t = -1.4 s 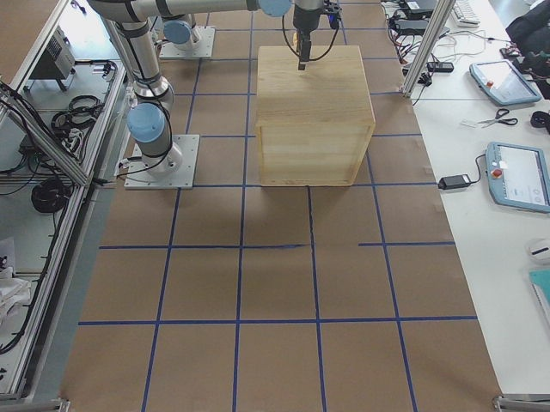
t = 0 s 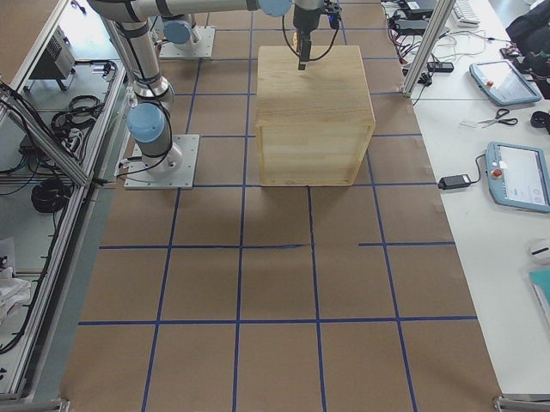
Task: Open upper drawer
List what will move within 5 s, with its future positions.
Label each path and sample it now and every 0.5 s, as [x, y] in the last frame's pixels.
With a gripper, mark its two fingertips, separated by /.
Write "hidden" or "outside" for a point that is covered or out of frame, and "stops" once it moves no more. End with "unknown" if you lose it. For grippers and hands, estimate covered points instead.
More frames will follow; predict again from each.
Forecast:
robot's left gripper: outside outside outside outside outside/[304, 4] [303, 21]/[305, 26] [303, 38]/[303, 43] [306, 50]/[305, 55] [305, 55]/[303, 61] [309, 58]/[306, 64] [312, 58]/[309, 65]

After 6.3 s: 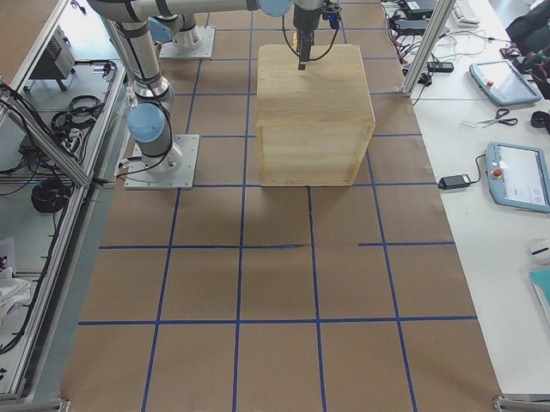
wooden drawer: [310, 79] [310, 76] [310, 73] [309, 69] [309, 66] [309, 63] [309, 61] [309, 59] [308, 57] stops
robot's left gripper: [313, 51]/[310, 60] [314, 48]/[312, 57] [315, 45]/[313, 54] [316, 42]/[314, 51] [316, 40]/[314, 49] [316, 37]/[313, 46] [316, 32]/[314, 42] [316, 31]/[314, 41] [317, 30]/[314, 40] [318, 27]/[314, 37] [319, 25]/[315, 35]

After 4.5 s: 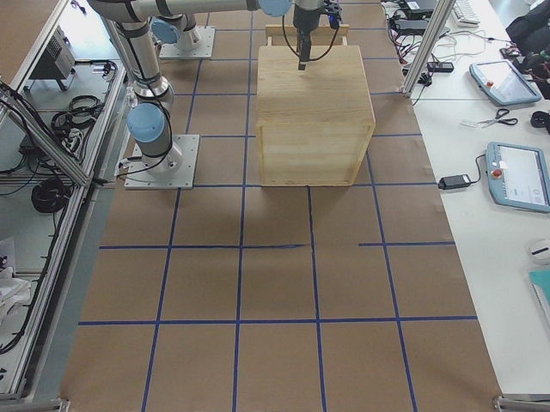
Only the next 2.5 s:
robot's left gripper: [318, 28]/[314, 37] [319, 25]/[315, 35] [314, 16]/[310, 25] outside/[309, 1] outside outside

